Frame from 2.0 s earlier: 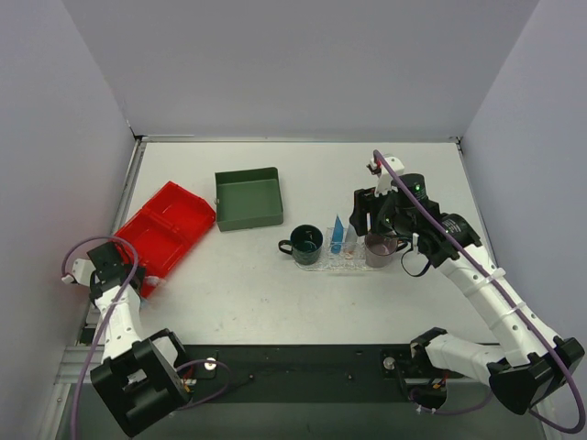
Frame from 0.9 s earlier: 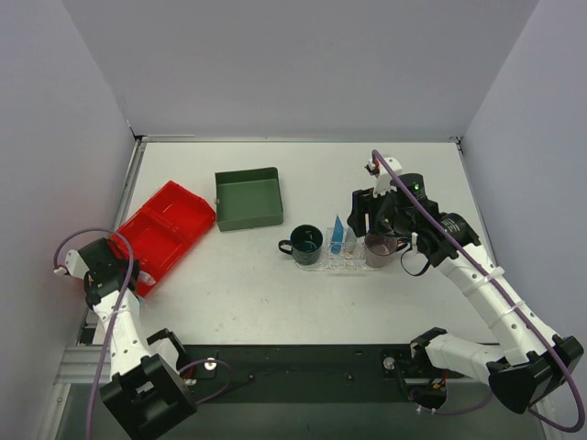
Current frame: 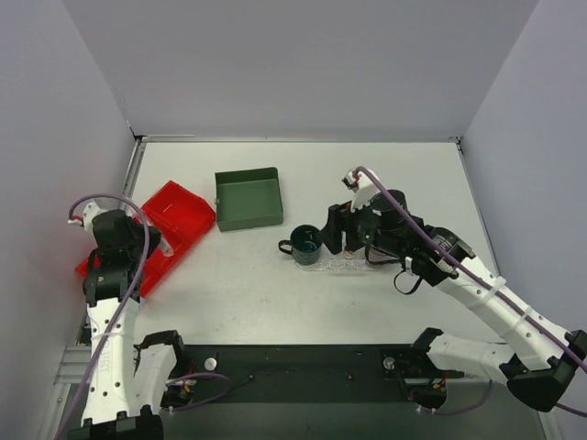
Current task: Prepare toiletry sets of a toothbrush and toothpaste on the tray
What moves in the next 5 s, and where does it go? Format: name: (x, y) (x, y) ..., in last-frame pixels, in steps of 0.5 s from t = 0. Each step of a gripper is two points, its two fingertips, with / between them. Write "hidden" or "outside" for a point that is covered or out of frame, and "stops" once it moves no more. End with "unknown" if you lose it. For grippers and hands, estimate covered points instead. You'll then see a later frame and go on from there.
pink wrapped toothbrush: (152, 230) (229, 232) (241, 229) (249, 226) (251, 226) (252, 227) (264, 224) (313, 248) (341, 283) (340, 318) (337, 329)
robot's left gripper: (156, 230)/(156, 230) (235, 239)/(235, 238) (258, 242)/(258, 242) (255, 238)/(255, 238) (259, 237)/(259, 237) (260, 238)/(260, 238) (250, 240)/(272, 229) (218, 222)/(245, 220) (265, 232)/(281, 255) (312, 280)/(305, 309) (317, 315)/(306, 330)
robot's right gripper: (319, 234)/(338, 225) (269, 253)/(287, 243) (255, 258)/(272, 250) (255, 264)/(270, 257) (254, 257)/(265, 253) (254, 259)/(260, 257) (267, 254)/(272, 253) (328, 274)/(333, 272) (369, 306)/(374, 305) (358, 343)/(361, 340) (357, 346)/(360, 344)

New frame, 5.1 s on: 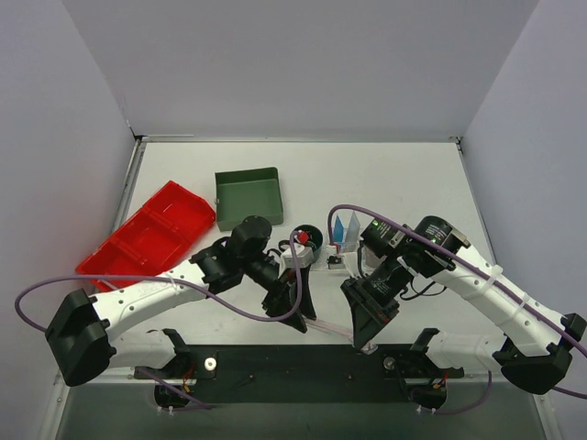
pink wrapped toothbrush: (337, 330) (338, 331) (337, 294) (336, 273) (336, 269) (345, 266) (372, 258) (388, 251) (378, 245) (365, 248) (360, 249)
robot's left gripper: (315, 319)/(308, 330) (312, 328)/(312, 329) (314, 298)/(314, 298) (312, 279)/(312, 279) (310, 278)/(310, 278) (309, 274)/(311, 286) (290, 242)/(301, 269) (284, 235)/(299, 261) (279, 232)/(296, 256) stops
robot's right gripper: (357, 347)/(360, 344) (357, 339)/(360, 337) (361, 307)/(376, 299) (356, 268)/(372, 266) (351, 260)/(360, 259) (352, 260)/(357, 259) (387, 253)/(393, 252) (395, 250)/(401, 249) (388, 243)/(394, 242) (380, 245)/(386, 243) (374, 246)/(380, 245)

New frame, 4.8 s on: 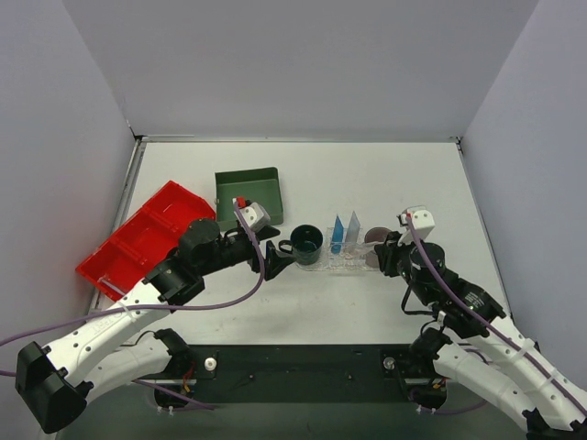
robot's left gripper: (279, 231)/(296, 256) (279, 231)/(296, 256) (279, 232)/(296, 256) (280, 233)/(297, 257) (281, 233)/(297, 258) (281, 234)/(297, 258) (258, 225)/(279, 239) (171, 251)/(197, 239) (126, 286)/(144, 262) (124, 306)/(136, 281) (134, 303)/(140, 287)
robot's right gripper: (376, 246)/(382, 245) (369, 247)/(375, 246) (366, 248)/(372, 246) (361, 248)/(367, 247) (357, 253)/(375, 248) (355, 254)/(379, 246) (361, 239)/(389, 235) (366, 232)/(394, 227) stops

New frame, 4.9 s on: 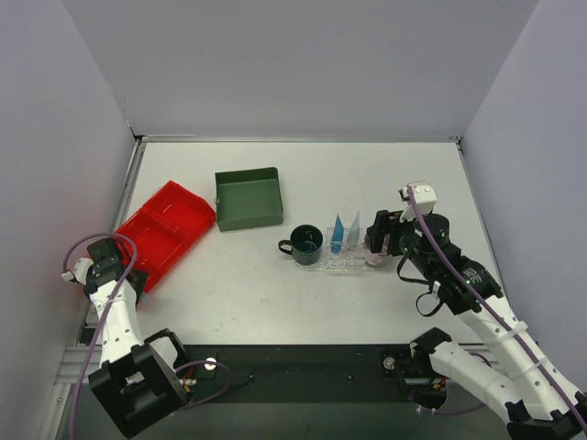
blue wrapped toothbrush: (125, 289) (126, 287) hidden hidden hidden (256, 230) (302, 261) (301, 269) (301, 268) (302, 262) (304, 249)
robot's left gripper: (133, 303)/(140, 286) (137, 297)/(140, 290) (140, 290)/(144, 283) (133, 267)/(139, 261) (162, 244)/(170, 241) (251, 255)/(256, 259) (281, 276)/(284, 282) (283, 278)/(285, 284) (282, 276)/(285, 283) (278, 270)/(283, 279) (269, 250)/(284, 266)
robot's right gripper: (369, 229)/(396, 225) (371, 229)/(398, 225) (373, 231)/(400, 227) (374, 233)/(401, 229) (372, 236)/(399, 232) (348, 238)/(367, 235) (326, 250)/(341, 247) (325, 246)/(335, 245) (325, 247)/(330, 247) (324, 244)/(326, 244) (337, 232)/(339, 232)

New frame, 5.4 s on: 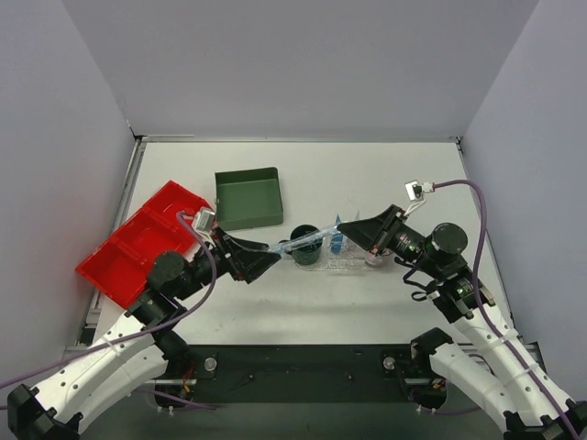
blue wrapped toothbrush: (306, 239) (304, 237) (304, 237) (303, 236) (303, 236) (306, 242) (302, 245) (310, 257) (313, 251) (316, 252) (320, 251)
robot's left gripper: (268, 245)/(280, 254) (278, 248)/(283, 253) (277, 245)/(281, 249) (278, 245)/(281, 248) (278, 245)/(280, 247) (276, 251)/(280, 253) (270, 251)/(276, 255) (288, 259)/(295, 263) (291, 253)/(299, 257) stops
robot's right gripper: (339, 225)/(341, 225) (340, 223)/(340, 223) (340, 223)/(340, 223) (338, 222)/(338, 222) (337, 221)/(338, 222) (349, 223)/(357, 225) (385, 231)/(405, 231) (392, 240)/(415, 241) (394, 242)/(418, 243) stops

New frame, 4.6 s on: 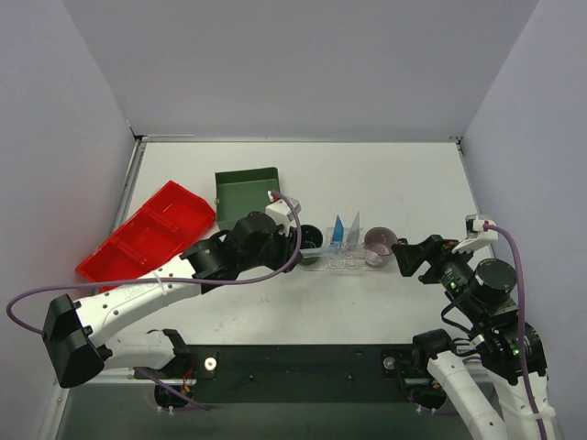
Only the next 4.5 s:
blue wrapped toothbrush: (316, 252) (320, 251) (325, 251) stops
robot's left gripper: (294, 253)/(302, 257) (296, 254)/(304, 257) (299, 253)/(307, 256) (303, 247)/(311, 251) (305, 245)/(312, 249) (305, 246)/(313, 250) (296, 237)/(320, 251) (274, 219)/(302, 230) (214, 206)/(245, 211) (196, 208)/(229, 212)
robot's right gripper: (394, 244)/(419, 245) (395, 245)/(419, 245) (395, 246)/(419, 247) (395, 247)/(419, 248) (395, 248)/(419, 249) (394, 248)/(419, 249) (394, 250)/(420, 251) (392, 247)/(420, 249) (411, 241)/(443, 246) (428, 246)/(461, 253)

